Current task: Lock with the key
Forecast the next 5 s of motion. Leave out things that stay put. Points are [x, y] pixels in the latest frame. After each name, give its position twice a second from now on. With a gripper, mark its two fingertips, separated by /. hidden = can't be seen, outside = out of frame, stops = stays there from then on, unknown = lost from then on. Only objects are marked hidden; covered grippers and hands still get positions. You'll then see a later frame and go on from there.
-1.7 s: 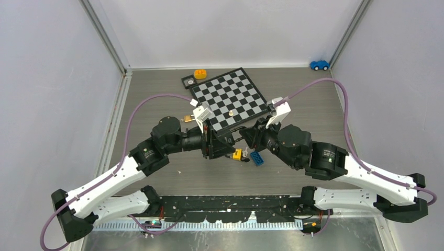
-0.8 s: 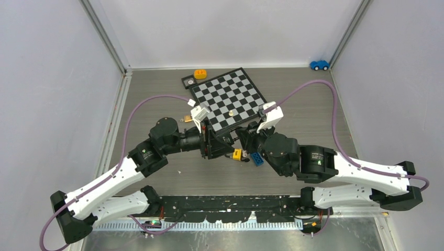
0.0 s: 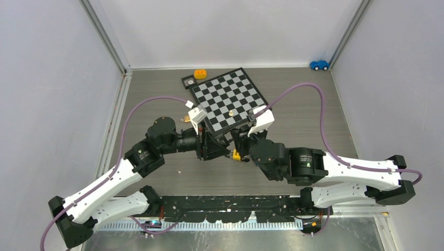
black padlock: [226, 139] [221, 142] [218, 144] [217, 144] [216, 142] [216, 138] [216, 135] [215, 132] [211, 130] [209, 135] [206, 142]
robot's left gripper: [228, 144]/[230, 149] [223, 148]/[225, 153] [219, 152]/[222, 156] [217, 153]/[220, 157] [214, 150]/[218, 154] [213, 146]/[218, 150] [214, 143]/[219, 147] [212, 137]/[218, 141] [217, 129]/[221, 134] [216, 132]/[213, 144] [216, 141]/[211, 153]
robot's right gripper: [229, 134]/[233, 133] [224, 138]/[228, 137] [221, 143]/[224, 141] [218, 145]/[222, 143] [215, 143]/[218, 142] [213, 139]/[217, 138] [212, 136]/[216, 135] [211, 132]/[215, 132] [208, 130]/[211, 129] [196, 143]/[197, 140] [197, 151]/[198, 149]

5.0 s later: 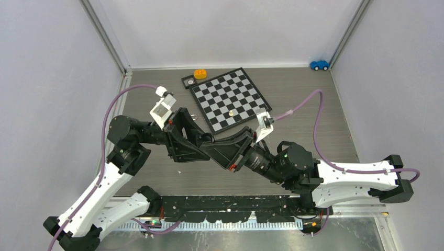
black padlock: [206, 140] [211, 160] [215, 179] [217, 167] [217, 154] [208, 140] [202, 131] [207, 133] [214, 140] [215, 146] [215, 149]
robot's left gripper: [216, 141]/[211, 153] [216, 143]/[211, 155] [212, 127]/[208, 149] [208, 124]/[208, 144] [203, 128]/[205, 148] [206, 127]/[210, 147] [208, 128]/[211, 144] [212, 133]/[213, 138] [214, 145]/[213, 151] [213, 149]/[212, 155] [213, 151]/[212, 157]
robot's right gripper: [197, 151]/[198, 149] [201, 151]/[202, 150] [210, 175]/[212, 174] [222, 169]/[224, 168] [215, 144]/[217, 143] [207, 128]/[209, 128] [199, 119]/[201, 119] [204, 121]/[206, 121] [222, 142]/[224, 140] [228, 141]/[238, 133] [216, 148]/[224, 140]

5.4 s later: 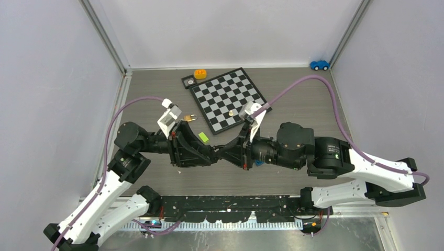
black padlock: [214, 152] [211, 153] [210, 155] [202, 148] [196, 140] [202, 138] [210, 139] [209, 136] [208, 133] [206, 131] [205, 130]
robot's left gripper: [213, 153]/[211, 159] [211, 142]/[206, 158] [206, 136]/[202, 155] [206, 134]/[202, 152] [207, 135]/[203, 148] [207, 137]/[205, 145] [211, 137]/[211, 143] [208, 132]/[209, 137] stops
robot's right gripper: [219, 150]/[219, 149] [220, 153]/[221, 151] [218, 154]/[219, 153] [212, 145]/[212, 143] [205, 140]/[206, 139] [205, 137]/[206, 136] [221, 129]/[231, 120] [219, 133]/[232, 126] [218, 132]/[227, 128] [221, 126]/[222, 126] [221, 125]/[223, 124]

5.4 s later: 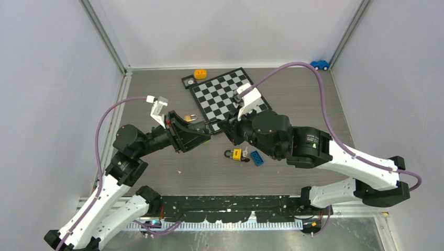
black padlock: [205, 128] [203, 127] [202, 126] [202, 126] [199, 125] [191, 123] [189, 132] [190, 141] [196, 143] [202, 145] [207, 148]
robot's left gripper: [209, 131]/[210, 136] [209, 130]/[211, 134] [208, 127]/[210, 131] [208, 128]/[210, 132] [207, 127]/[208, 132] [203, 123]/[203, 128] [209, 154]/[206, 162] [215, 157]/[213, 162] [216, 157]/[215, 162] [214, 148]/[213, 154] [207, 126]/[207, 137]
robot's right gripper: [220, 123]/[221, 122] [217, 123]/[219, 122] [212, 121]/[213, 120] [210, 124]/[212, 122] [207, 124]/[209, 123] [198, 120]/[199, 119] [166, 143]/[167, 141] [184, 139]/[186, 138] [192, 137]/[194, 136] [202, 136]/[203, 136] [207, 147]/[209, 147]

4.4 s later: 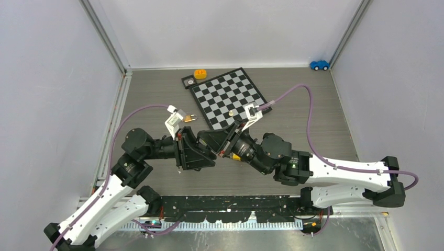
black padlock: [202, 144] [206, 147] [210, 145] [206, 128] [205, 125] [213, 129] [216, 137] stops
robot's left gripper: [215, 154]/[214, 159] [207, 127]/[207, 137] [205, 127]/[207, 140] [205, 125]/[209, 139] [206, 129]/[208, 135] [211, 135]/[212, 140] [213, 142]/[214, 147] [214, 147]/[214, 152] [214, 149]/[214, 153] [214, 149]/[214, 154] [213, 137]/[213, 148]
robot's right gripper: [200, 135]/[201, 135] [207, 147]/[208, 147] [219, 128]/[220, 128] [214, 111]/[216, 111] [210, 106]/[211, 107] [219, 119]/[224, 119] [221, 136]/[229, 133] [233, 137]/[244, 130] [226, 135]/[236, 128] [226, 135]/[231, 131] [227, 132]/[228, 132]

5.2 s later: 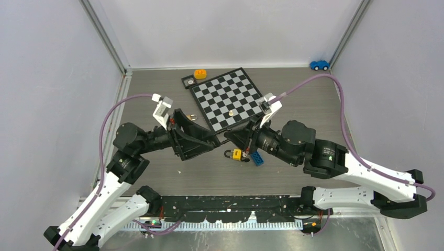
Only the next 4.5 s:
black padlock: [217, 139] [223, 136] [218, 133] [206, 131] [200, 126] [197, 127] [200, 127] [207, 128] [205, 123] [204, 123]
robot's left gripper: [212, 133]/[212, 146] [211, 131]/[210, 145] [207, 129]/[207, 144] [203, 125]/[206, 141] [203, 126]/[205, 140] [204, 126]/[205, 135] [206, 127]/[207, 135] [206, 125]/[206, 137] [206, 126]/[206, 138] [207, 127]/[207, 133]
robot's right gripper: [227, 132]/[229, 131] [235, 127]/[236, 126] [233, 127]/[234, 126] [216, 124]/[217, 123] [211, 117]/[212, 117] [207, 121]/[208, 121] [210, 121]/[211, 121] [220, 119]/[220, 119] [217, 113]/[218, 113] [216, 112]/[216, 112]

